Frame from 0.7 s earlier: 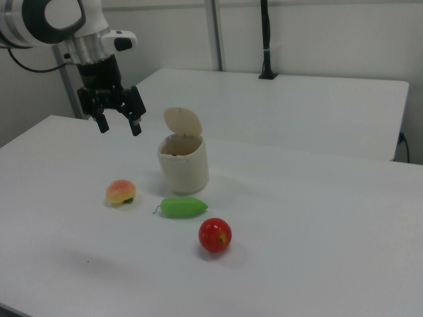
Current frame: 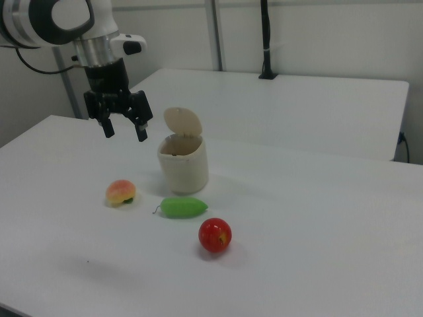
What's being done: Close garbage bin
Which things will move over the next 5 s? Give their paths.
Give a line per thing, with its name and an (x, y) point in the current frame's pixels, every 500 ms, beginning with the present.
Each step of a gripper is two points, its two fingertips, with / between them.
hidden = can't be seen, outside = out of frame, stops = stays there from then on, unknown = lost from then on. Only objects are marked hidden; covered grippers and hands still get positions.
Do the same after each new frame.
gripper: (143, 139)/(113, 136) (142, 139)/(112, 136) (135, 142)/(118, 140) (126, 143)/(126, 143) (130, 138)/(130, 138) (143, 115)/(143, 115) (165, 95)/(165, 95) (175, 94)/(175, 94) (184, 98)/(184, 98) (184, 98)/(183, 98) (177, 114)/(177, 114)

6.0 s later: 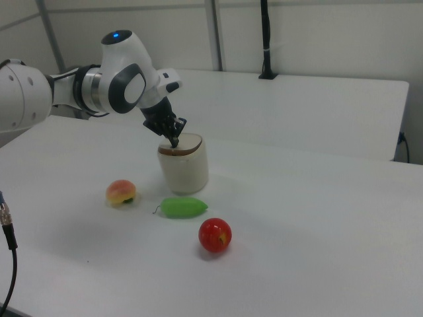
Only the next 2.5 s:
gripper: (177, 142)/(177, 142) (177, 149)/(177, 149) (177, 149)/(177, 149) (172, 144)/(172, 143) (144, 134)/(143, 134) (125, 135)/(123, 135)

